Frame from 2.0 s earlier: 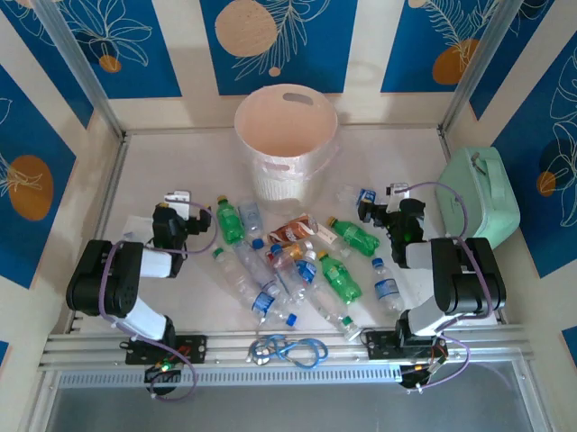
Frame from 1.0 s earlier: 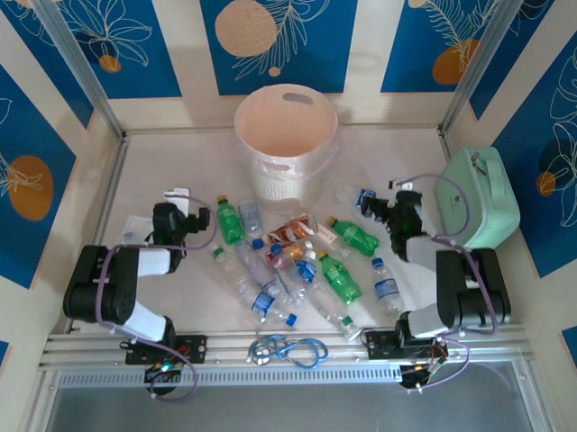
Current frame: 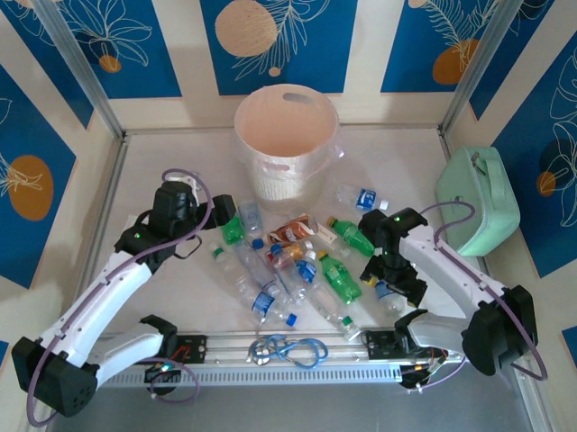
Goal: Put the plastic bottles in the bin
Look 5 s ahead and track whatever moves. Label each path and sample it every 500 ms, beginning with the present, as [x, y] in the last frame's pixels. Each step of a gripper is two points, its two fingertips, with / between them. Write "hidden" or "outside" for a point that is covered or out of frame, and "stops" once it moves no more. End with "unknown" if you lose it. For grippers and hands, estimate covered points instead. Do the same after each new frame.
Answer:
clear Pepsi bottle with blue cap: [387, 288] [387, 288] [383, 288] [382, 283] [370, 245] [336, 178] [301, 165] [294, 160] [289, 138] [285, 117] [281, 111]
robot's left gripper: [202, 208]/[229, 202] [204, 210]/[230, 202] [208, 210]/[232, 202] [210, 210]/[232, 202] [212, 201]/[234, 193] [276, 183]/[287, 185] [294, 184]/[299, 190] [297, 179]/[299, 183] [296, 182]/[300, 186] [278, 139]/[290, 142] [274, 128]/[292, 126]
robot's right gripper: [378, 286]/[411, 301] [371, 282]/[402, 295] [375, 283]/[399, 296] [379, 281]/[395, 290] [376, 242]/[391, 252] [332, 162]/[344, 172] [298, 152]/[308, 162] [292, 153]/[303, 163] [295, 148]/[311, 166] [355, 169]/[374, 192] [362, 199]/[384, 223]

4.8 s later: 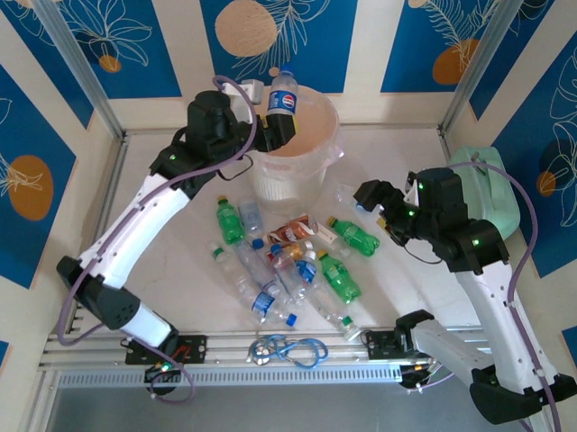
clear Pepsi bottle with blue cap: [282, 104] [279, 120] hidden hidden hidden hidden hidden hidden hidden hidden hidden
clear bottle with blue cap and narrow blue-white label: [288, 274] [288, 274] [288, 274] [288, 274] [288, 274] [289, 273] [290, 273] [290, 273] [294, 256] [292, 243] [288, 246]
robot's left gripper: [276, 121]/[293, 121] [272, 136]/[289, 133] [268, 135]/[293, 130] [246, 132]/[272, 127] [208, 182]/[232, 174] [210, 191]/[232, 182] [211, 194]/[232, 185] [212, 192]/[233, 183] [232, 193]/[248, 185] [262, 205]/[274, 199] [268, 209]/[277, 205]
robot's right gripper: [359, 195]/[380, 218] [360, 215]/[384, 237] [344, 237]/[373, 253] [296, 267]/[328, 262] [274, 280]/[302, 267] [275, 278]/[301, 265] [280, 278]/[301, 268] [283, 271]/[300, 263] [283, 253]/[301, 246] [279, 246]/[296, 240] [273, 246]/[290, 239]

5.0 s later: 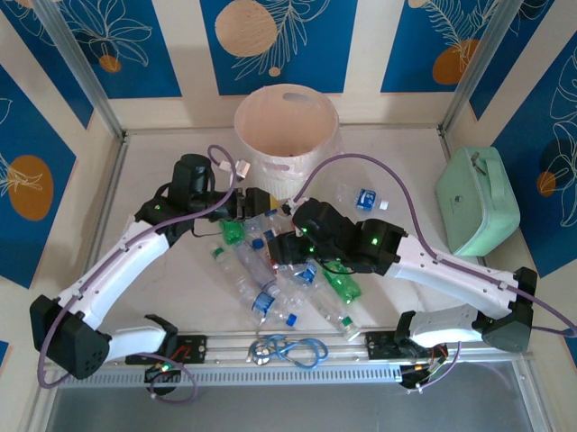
clear bottle with blue cap and narrow blue-white label: [288, 246] [287, 246] [285, 187] [284, 140] [282, 125] [281, 142] [285, 164] hidden hidden hidden hidden
robot's left gripper: [268, 209]/[277, 205] [273, 210]/[278, 209] [275, 181]/[279, 179] [258, 110]/[262, 106] [258, 98]/[262, 93] [255, 116]/[261, 112] [257, 116]/[274, 106] [233, 119]/[252, 111] [218, 176]/[234, 168] [220, 182]/[234, 172] [220, 183]/[234, 172]
robot's right gripper: [273, 246]/[290, 239] [273, 247]/[290, 240] [298, 227]/[329, 222] [350, 226]/[380, 235] [347, 233]/[377, 243] [346, 243]/[376, 253] [347, 251]/[379, 261] [329, 285]/[358, 282] [319, 307]/[344, 299] stops

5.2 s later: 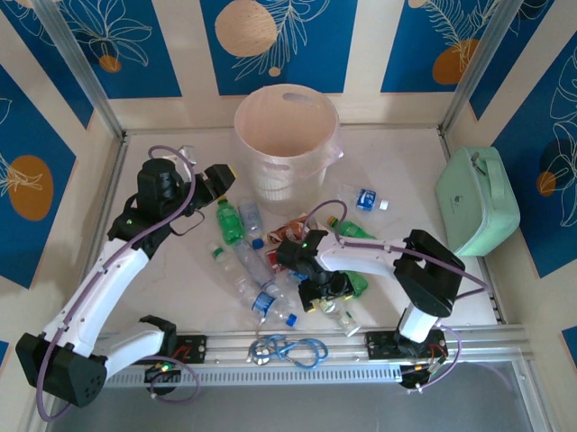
clear bottle with green-white label: [334, 307] [331, 306] [337, 283] [342, 248] [332, 193] [322, 138] [298, 99] [295, 127] hidden hidden hidden
robot's left gripper: [219, 182]/[233, 172] [218, 184]/[232, 174] [218, 183]/[231, 173] [224, 178]/[235, 168] [270, 173]/[275, 169] [276, 176]/[284, 175] [199, 177]/[222, 165] [191, 188]/[213, 176] [193, 193]/[214, 181] [195, 197]/[215, 185] [199, 201]/[218, 189]
robot's right gripper: [318, 306]/[345, 295] [320, 303]/[341, 295] [318, 287]/[337, 280] [341, 235]/[359, 238] [338, 178]/[348, 189] [326, 122]/[335, 134] [297, 86]/[313, 95] [286, 114]/[309, 120] [283, 115]/[311, 120] [350, 134]/[382, 144] [386, 187]/[402, 201]

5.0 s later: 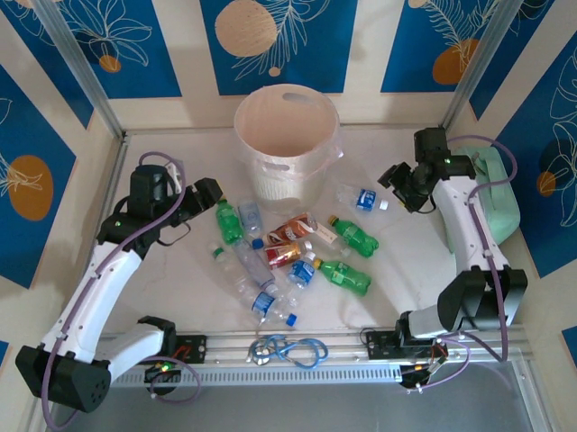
clear bottle with blue label and white cap: [361, 198] [361, 198] [361, 198] [359, 196] [352, 194] [347, 197] [345, 198] [345, 198] [347, 199] [351, 200] [354, 199]
robot's left gripper: [199, 201]/[218, 189] [205, 202]/[222, 191] [208, 202]/[225, 191] [209, 203]/[226, 192] stops
robot's right gripper: [386, 187]/[402, 201] [386, 187]/[397, 202] [383, 194]/[395, 212] [377, 192]/[390, 212] [371, 194]/[385, 214] [356, 185]/[376, 201] [341, 190]/[365, 203] [337, 194]/[363, 205] [343, 196]/[365, 207] stops

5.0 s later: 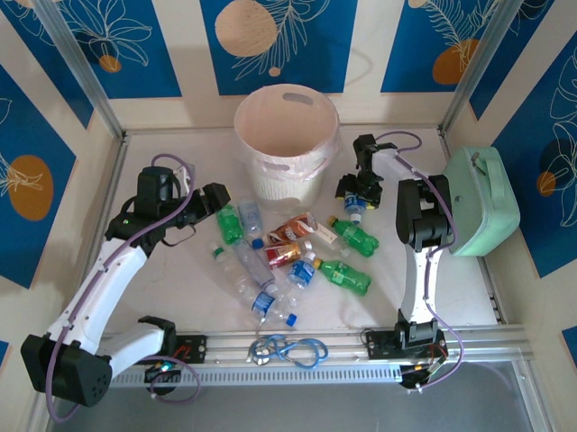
clear bottle with blue label and white cap: [354, 199] [362, 200] [375, 182] [358, 169] [323, 159] [306, 151] [302, 143] [295, 115] [290, 106] [289, 120] [290, 154]
robot's left gripper: [212, 205]/[228, 195] [212, 205]/[228, 195] [213, 190]/[228, 180] [244, 176]/[255, 170] [295, 187]/[301, 186] [300, 188]/[303, 188] [295, 185]/[299, 186] [287, 151]/[293, 152] [277, 136]/[284, 135] [275, 137]/[282, 136] [271, 141]/[287, 138]
robot's right gripper: [343, 200]/[366, 206] [353, 200]/[370, 206] [368, 176]/[385, 185] [343, 153]/[360, 163] [301, 152]/[314, 163] [293, 143]/[306, 156] [297, 140]/[316, 159] [342, 142]/[365, 164] [353, 176]/[378, 197] [360, 187]/[385, 208] [364, 188]/[389, 210]

